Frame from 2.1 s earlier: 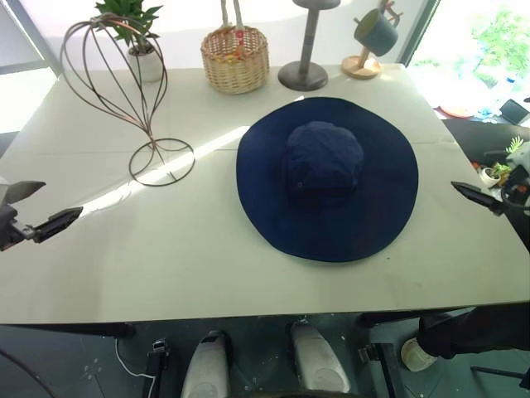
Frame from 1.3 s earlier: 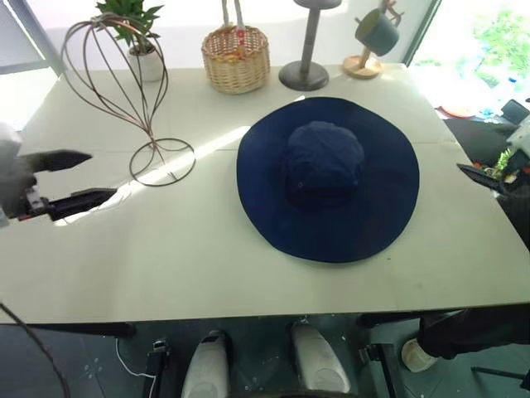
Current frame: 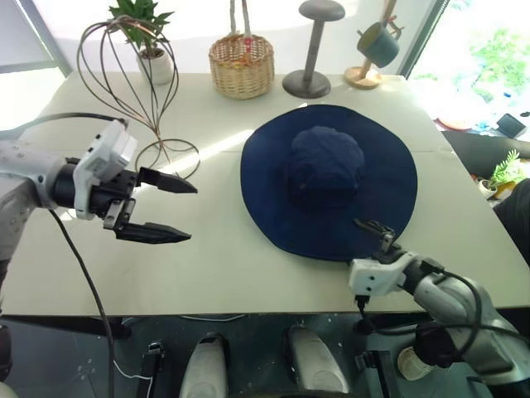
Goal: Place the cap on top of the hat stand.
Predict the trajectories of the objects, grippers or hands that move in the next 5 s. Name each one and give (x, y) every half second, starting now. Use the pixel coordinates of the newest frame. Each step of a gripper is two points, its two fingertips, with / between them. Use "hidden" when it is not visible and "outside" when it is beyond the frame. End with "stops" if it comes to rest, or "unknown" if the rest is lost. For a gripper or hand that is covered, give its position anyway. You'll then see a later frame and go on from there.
navy wide-brimmed hat: (328, 177) (322, 168) (315, 152) (289, 103) (272, 55) (273, 39) (251, 29) (209, 21) (237, 22) (250, 29) (215, 36)
left gripper: (198, 192)/(191, 236) (198, 182)/(196, 227) (179, 173)/(185, 215) (136, 152)/(154, 192) (83, 146)/(113, 181) (55, 151)/(91, 183) (48, 148)/(86, 178) (59, 154)/(97, 184) (66, 156)/(104, 185) (73, 156)/(110, 184) (73, 159)/(111, 186)
right gripper: (354, 221)/(346, 262) (341, 191)/(334, 231) (338, 192)/(338, 197) (346, 100)/(346, 105) (345, 14)/(345, 19) (344, 0)/(344, 5) outside outside outside outside outside

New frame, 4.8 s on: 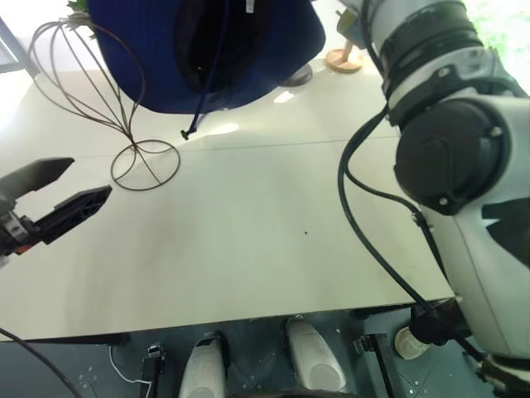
navy wide-brimmed hat: (209, 29) (224, 46) (211, 35) (199, 24) (180, 13) (154, 4) (104, 1) (62, 3) (69, 51) (83, 67) (100, 98)
left gripper: (75, 159)/(112, 187) (71, 158)/(109, 185) (74, 159)/(112, 186) (76, 161)/(114, 187) (60, 159)/(102, 182) (47, 164)/(90, 183) (10, 166)/(53, 178) (2, 160)/(34, 169) (0, 161)/(20, 167) outside outside
right gripper: outside outside outside outside outside outside outside outside (85, 7)/(88, 12) (110, 43)/(112, 49) (140, 115)/(141, 120)

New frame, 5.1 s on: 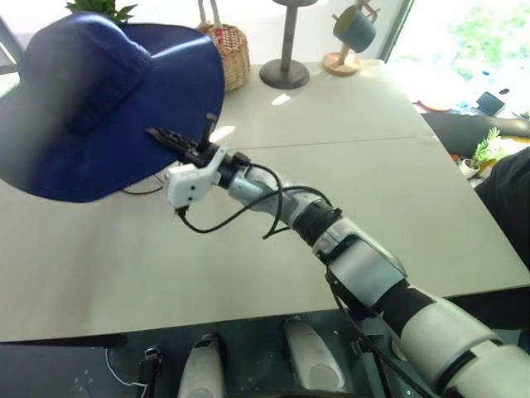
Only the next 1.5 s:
right gripper: (146, 130)/(147, 135) (150, 136)/(154, 156) (165, 131)/(172, 176) (188, 136)/(193, 182)

